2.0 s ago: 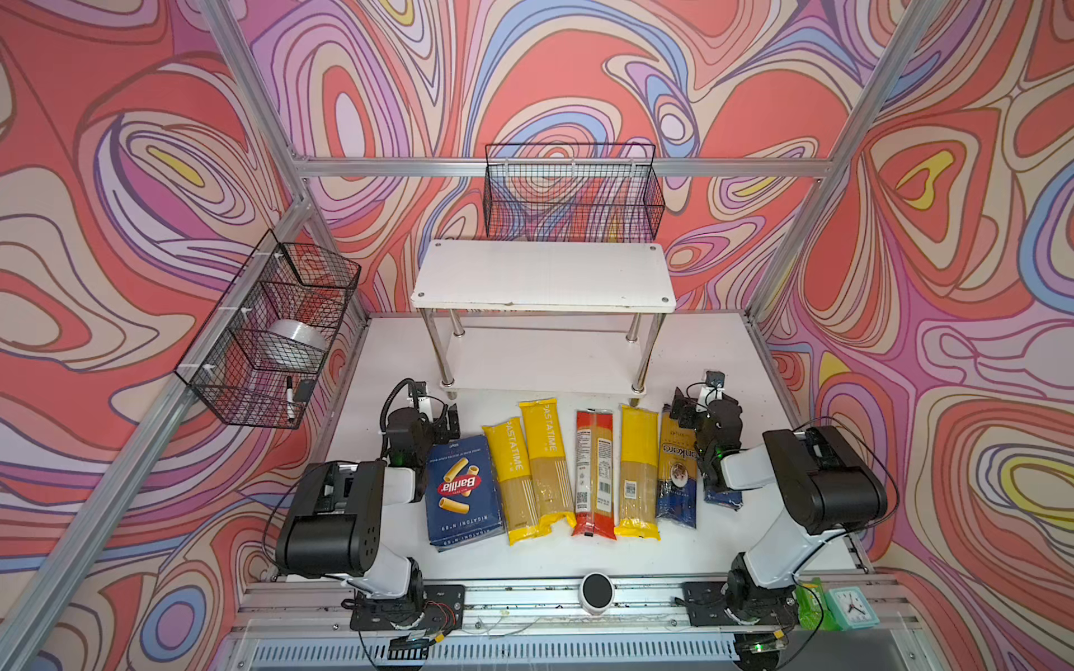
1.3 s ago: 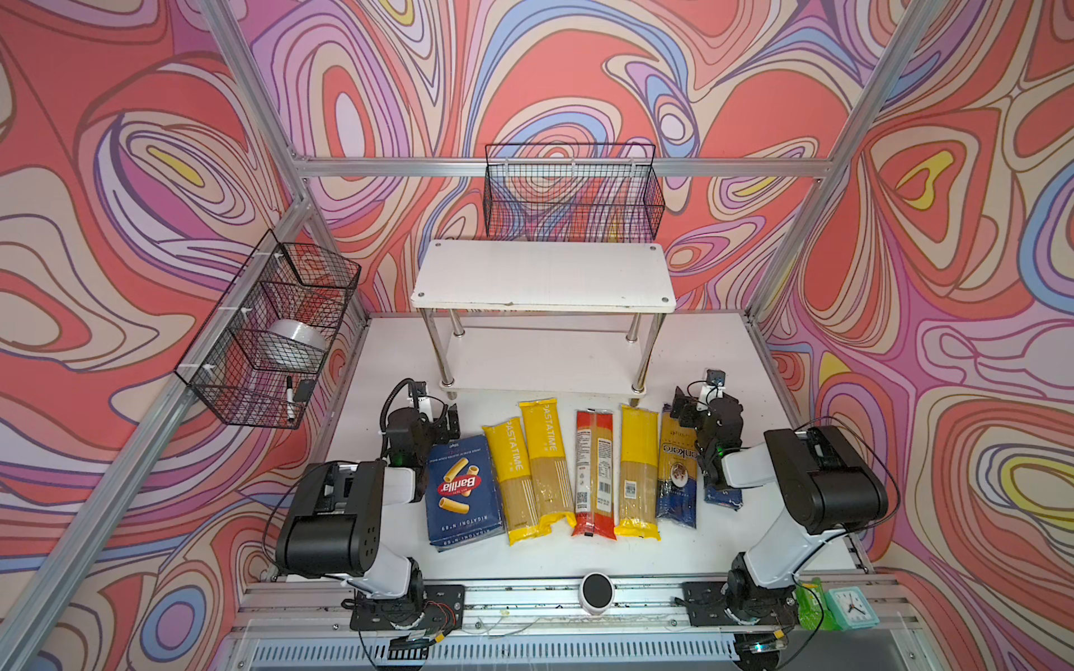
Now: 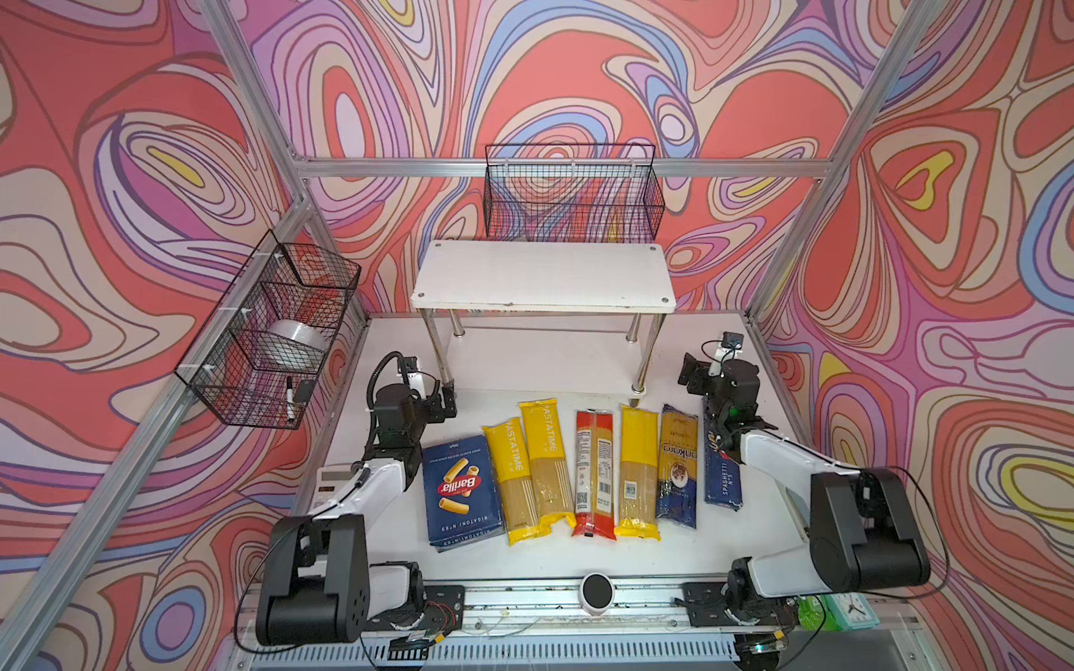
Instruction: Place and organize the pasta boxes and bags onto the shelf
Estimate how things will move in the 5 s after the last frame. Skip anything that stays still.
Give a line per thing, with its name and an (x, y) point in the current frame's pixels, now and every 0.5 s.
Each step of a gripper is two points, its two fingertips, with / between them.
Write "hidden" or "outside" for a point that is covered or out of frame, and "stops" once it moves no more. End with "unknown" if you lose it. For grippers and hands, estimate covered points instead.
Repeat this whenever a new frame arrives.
robot's left gripper: (411, 386)/(452, 384) (437, 388)/(476, 393) (447, 414)/(484, 421) stops
robot's right gripper: (686, 357)/(725, 362) (684, 376)/(720, 385) (661, 418)/(699, 427) (663, 443)/(701, 453) (660, 449)/(698, 461) (662, 454)/(701, 466) (659, 456)/(697, 467) (661, 461)/(695, 470) (662, 462)/(692, 469) (667, 463)/(689, 468) (671, 462)/(685, 465)

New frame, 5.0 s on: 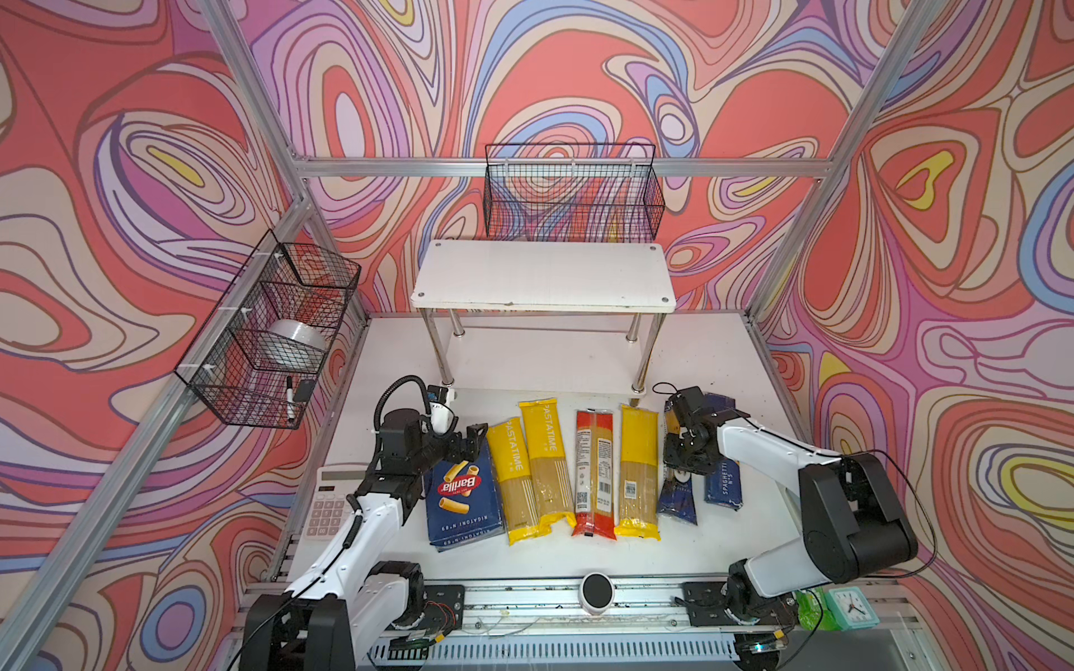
yellow and blue spaghetti bag: (678, 463) (680, 456) (681, 435) (690, 411) (695, 389) (702, 357) (703, 330) (697, 299) (680, 287) (668, 270) (664, 269)
robot's right gripper: (671, 462)/(685, 465) (673, 455)/(685, 457) (675, 430)/(686, 432) (686, 410)/(696, 412) (691, 391)/(701, 393) (697, 360)/(707, 362) (698, 332)/(708, 333) (690, 303)/(700, 304) (671, 293)/(681, 294) (660, 276)/(670, 277) (654, 268)/(663, 269)

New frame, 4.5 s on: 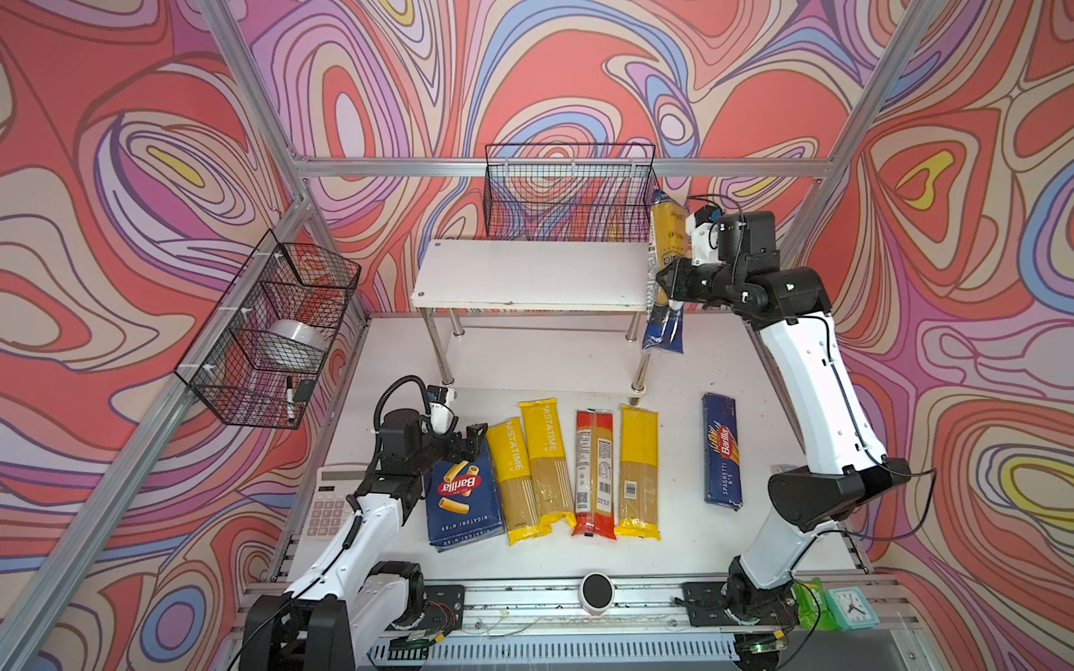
yellow and blue spaghetti bag: (668, 270) (664, 269) (660, 269) (656, 275) (652, 288) stops
robot's left gripper: (449, 417)/(486, 426) (448, 417)/(485, 426) (448, 416)/(485, 425) (456, 417)/(491, 427) (482, 408)/(514, 419) (474, 400)/(509, 410) (443, 391)/(483, 392) (427, 389)/(466, 385) (430, 383)/(468, 380) stops
robot's right gripper: (660, 276)/(670, 277) (654, 268)/(663, 269) (651, 268)/(664, 270) (646, 266)/(664, 269) (644, 254)/(667, 259) (668, 273)/(697, 277) (695, 341)/(729, 348) (666, 371)/(696, 374) (643, 355)/(669, 356) (642, 337)/(663, 337) (644, 335)/(658, 335)

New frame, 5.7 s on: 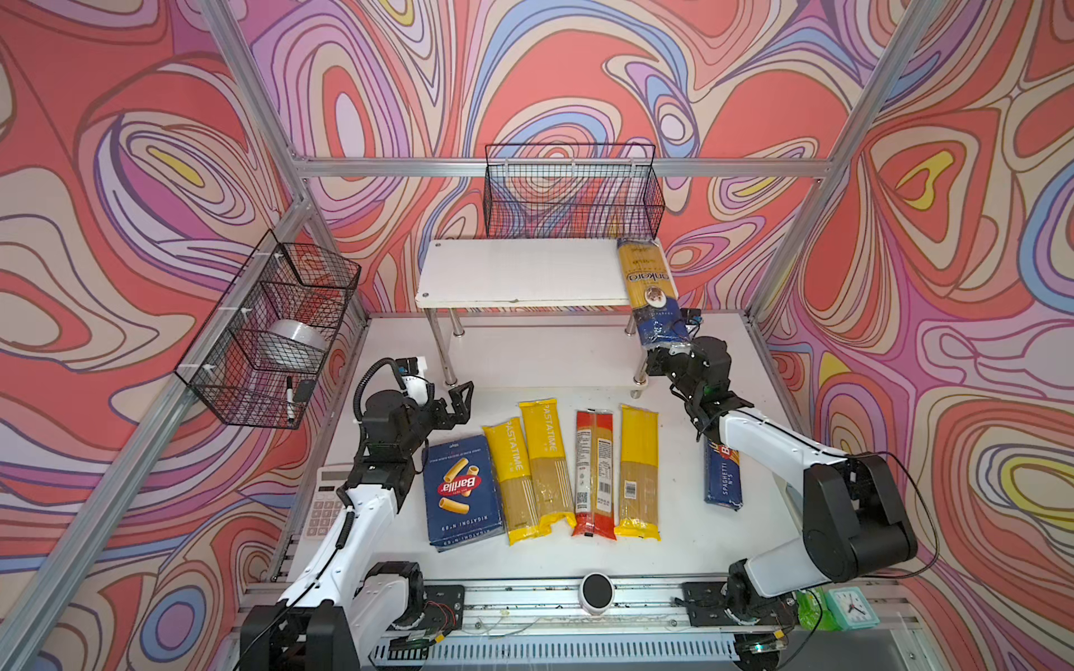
robot's left gripper: (433, 385)/(471, 384) (434, 387)/(472, 386) (436, 399)/(473, 399) (446, 415)/(482, 420) stops
robot's right gripper: (647, 336)/(651, 336) (650, 343)/(654, 343) (655, 358)/(677, 360) (691, 380)/(710, 382) (680, 374)/(691, 372) (663, 359)/(671, 358) (653, 349)/(657, 349) (650, 339)/(655, 338) (649, 342)/(664, 341) (672, 374)/(691, 374) (671, 399)/(696, 405)

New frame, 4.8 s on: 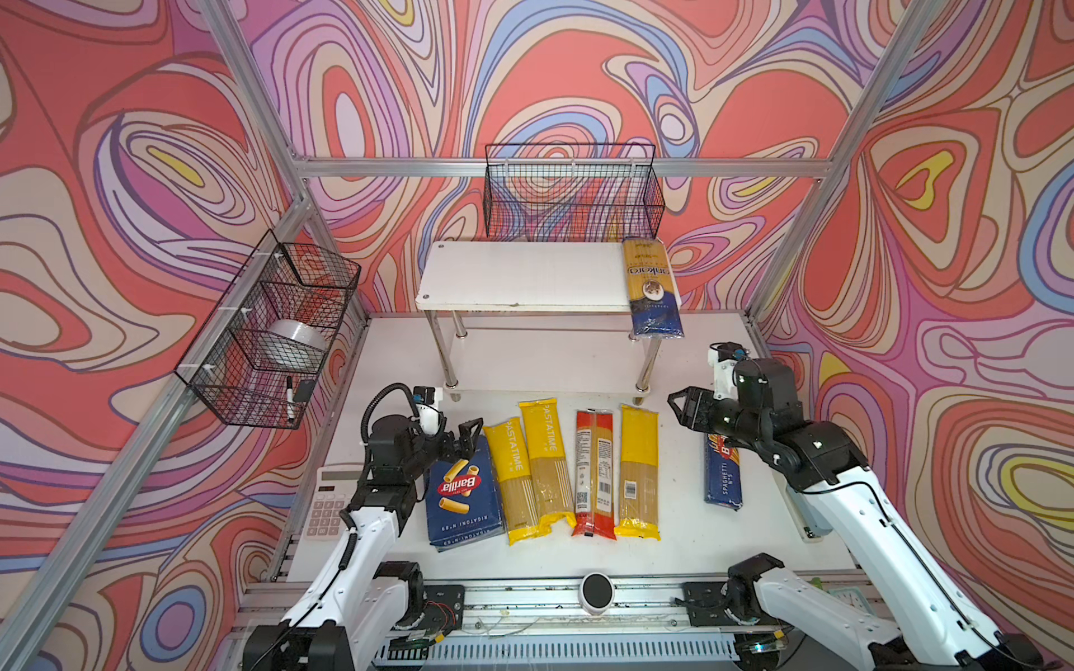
blue Barilla spaghetti bag: (722, 450) (722, 450) (722, 450) (722, 450) (722, 450) (718, 449) (710, 447) (695, 444) stops
robot's left gripper: (444, 414)/(481, 421) (439, 416)/(477, 421) (436, 417)/(474, 421) (438, 420)/(476, 424) (442, 419)/(479, 423) (445, 420)/(481, 425) (446, 418)/(482, 424) (453, 419)/(489, 426) (491, 426)/(522, 440) stops
robot's right gripper: (670, 397)/(692, 401) (679, 411)/(715, 423) (705, 432)/(738, 454) (707, 430)/(739, 454) (713, 422)/(746, 444) (705, 423)/(736, 445) (701, 423)/(728, 444) (684, 425)/(713, 442) (686, 434)/(718, 454) (679, 441)/(713, 459) (673, 443)/(707, 462)

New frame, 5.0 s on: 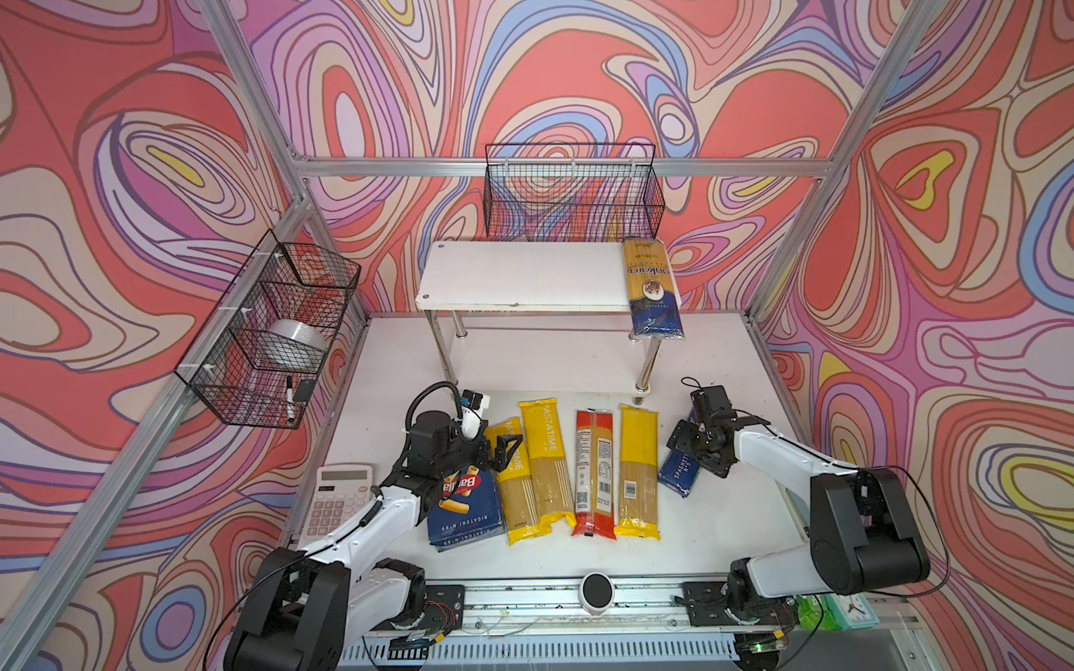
blue Barilla spaghetti bag: (691, 443) (691, 443) (691, 443) (693, 448) (700, 451) (714, 404) (732, 352) (732, 315) (703, 287) (656, 276) (626, 266)
robot's right gripper: (674, 444)/(707, 462) (670, 443)/(702, 460) (675, 447)/(700, 460) (682, 452)/(695, 459) (689, 456)/(702, 462) (702, 412)/(715, 417) (720, 361)/(734, 365) (717, 329)/(731, 333) (690, 297)/(703, 300) (640, 292)/(654, 292) (617, 282)/(630, 282)

